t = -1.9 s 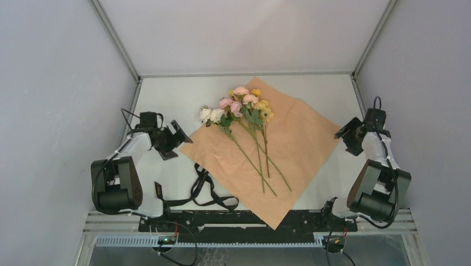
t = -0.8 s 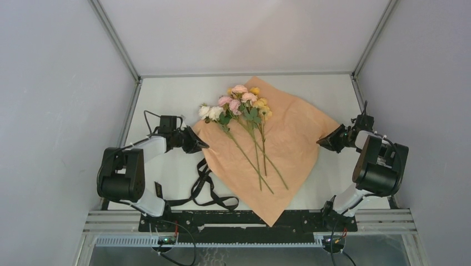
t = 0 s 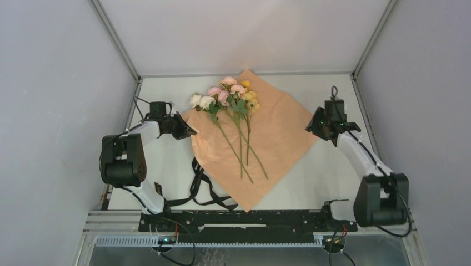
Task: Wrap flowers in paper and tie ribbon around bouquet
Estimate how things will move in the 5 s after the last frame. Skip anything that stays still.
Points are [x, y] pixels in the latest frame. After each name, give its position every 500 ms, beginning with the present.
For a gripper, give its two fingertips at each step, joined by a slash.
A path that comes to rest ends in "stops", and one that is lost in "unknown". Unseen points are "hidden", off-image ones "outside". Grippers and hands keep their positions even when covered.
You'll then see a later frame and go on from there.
white flower stem: [215, 122] [215, 122] [215, 122] [214, 122] [209, 120] [217, 90] [230, 93] [234, 99] stops
robot's left gripper: [196, 133]/[196, 133] [196, 134]/[196, 134] [196, 135]/[196, 135] [196, 136]/[196, 136] [196, 136]/[196, 136] [196, 137]/[196, 137] [196, 138]/[196, 138] [196, 138]/[196, 138] [189, 141]/[196, 135] [195, 122]/[208, 128] [234, 177]/[228, 199]
robot's right gripper: [306, 129]/[315, 133] [229, 123]/[238, 119] [218, 130]/[221, 129] [218, 127]/[221, 125] [216, 127]/[216, 127] [214, 93]/[214, 93] [234, 106]/[239, 106] [257, 128]/[266, 128] [260, 147]/[268, 146] [264, 159]/[270, 159] [252, 161]/[259, 162]

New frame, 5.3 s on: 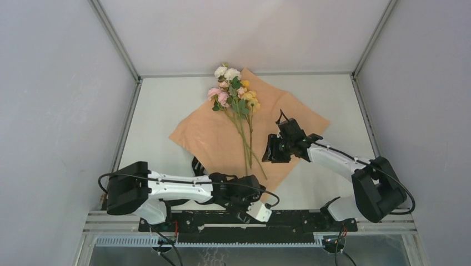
peach and green wrapping paper: [251, 137] [250, 133] [250, 130] [249, 127] [248, 125] stops
white flower stem: [235, 99] [234, 99] [234, 99] [233, 96] [231, 94] [230, 93] [227, 94] [223, 95] stops
robot's left gripper: [251, 188]/[242, 207] [255, 188]/[252, 196] [251, 172]/[251, 172] [244, 154]/[244, 154] [240, 150]/[240, 150] [238, 151]/[238, 151] [237, 149]/[237, 149] [234, 147]/[235, 148] [236, 143]/[238, 147] [226, 160]/[227, 162] [208, 168]/[210, 170]
robot's right gripper: [263, 160]/[271, 161] [266, 163]/[274, 164] [264, 163]/[270, 165] [268, 154]/[275, 156] [262, 151]/[271, 152] [265, 154]/[266, 154] [273, 150]/[278, 150] [260, 158]/[260, 158] stops

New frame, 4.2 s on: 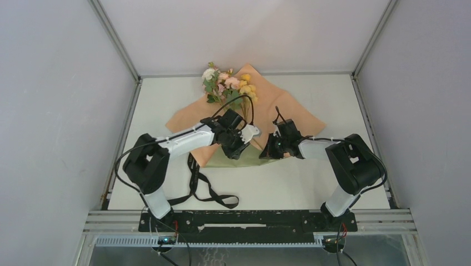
robot's left gripper: [236, 155]/[238, 158] [219, 164]/[220, 166] [205, 168]/[208, 174] [218, 146]/[228, 152] [230, 153]/[230, 153] stops
robot's right gripper: [260, 157]/[260, 157] [260, 158]/[260, 158] [260, 158]/[260, 158] [260, 158]/[260, 158] [254, 150]/[255, 150] [249, 138]/[257, 137] [250, 145]/[250, 145] [243, 144]/[246, 145] [254, 147]/[264, 148] [277, 179]/[286, 184] [265, 171]/[272, 177]

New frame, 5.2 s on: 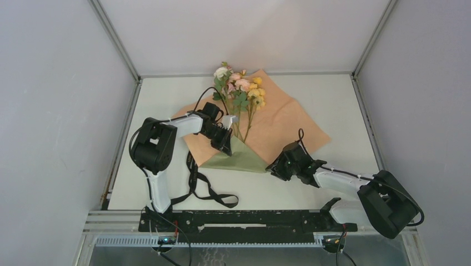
peach and green wrapping paper: [249, 128] [252, 126] [242, 124] [231, 123] [248, 120] [251, 119] [241, 116] [233, 117] [227, 118] stops
yellow flower stem: [253, 106] [254, 104] [254, 102] [253, 101] [254, 101] [255, 100] [253, 99] [249, 98] stops
robot's left gripper: [231, 155]/[231, 155] [235, 155]/[235, 155] [238, 150]/[238, 150] [238, 150]/[238, 150] [238, 150]/[238, 150] [238, 149]/[238, 149] [238, 148]/[238, 148] [237, 147]/[237, 147] [216, 129]/[224, 128] [208, 133]/[216, 125] [195, 121]/[203, 113]
robot's right gripper: [268, 169]/[273, 173] [280, 167]/[280, 167] [280, 151]/[280, 151] [258, 148]/[263, 146] [266, 159]/[283, 166] [274, 156]/[276, 157] [264, 146]/[264, 146] [245, 155]/[245, 155] stops

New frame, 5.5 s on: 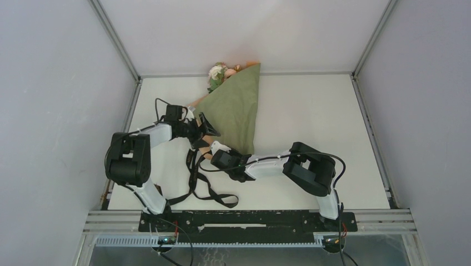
robot's left gripper: [210, 145]/[220, 135] [223, 146]/[224, 144] [221, 145]/[221, 145] [220, 145]/[220, 145] [221, 147]/[221, 147] [221, 147]/[221, 147] [220, 146]/[220, 146] [220, 146]/[220, 146] [211, 141]/[217, 139] [185, 140]/[195, 131] [199, 132]/[199, 132]
robot's right gripper: [241, 156]/[241, 156] [241, 156]/[241, 156] [233, 162]/[238, 153] [237, 155]/[237, 155] [242, 167]/[242, 167] [232, 159]/[232, 159] [235, 170]/[235, 170] [241, 144]/[241, 144] [231, 147]/[231, 147] stops

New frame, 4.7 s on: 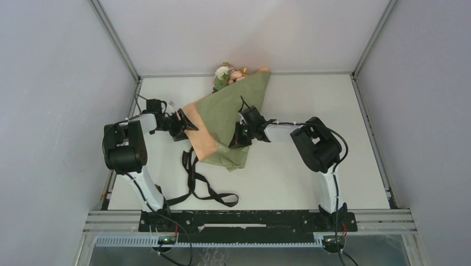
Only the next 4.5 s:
peach and green wrapping paper: [228, 121] [230, 121] [234, 120] [236, 120] [238, 120] [241, 121] [242, 121] [241, 120] stops
robot's left gripper: [191, 137]/[198, 130] [205, 128]/[205, 128] [237, 128]/[237, 128] [244, 130]/[244, 130] [245, 134]/[245, 134] [254, 135]/[254, 135] [252, 140]/[252, 140] [250, 138]/[252, 140] [249, 130]/[255, 144] [250, 130]/[253, 144]
robot's right gripper: [230, 147]/[230, 147] [230, 147]/[230, 147] [229, 151]/[229, 151] [237, 156]/[237, 156] [251, 156]/[251, 156] [242, 158]/[242, 158] [261, 154]/[262, 155] [261, 116]/[262, 117] [265, 117]/[267, 119] [269, 107]/[276, 113]

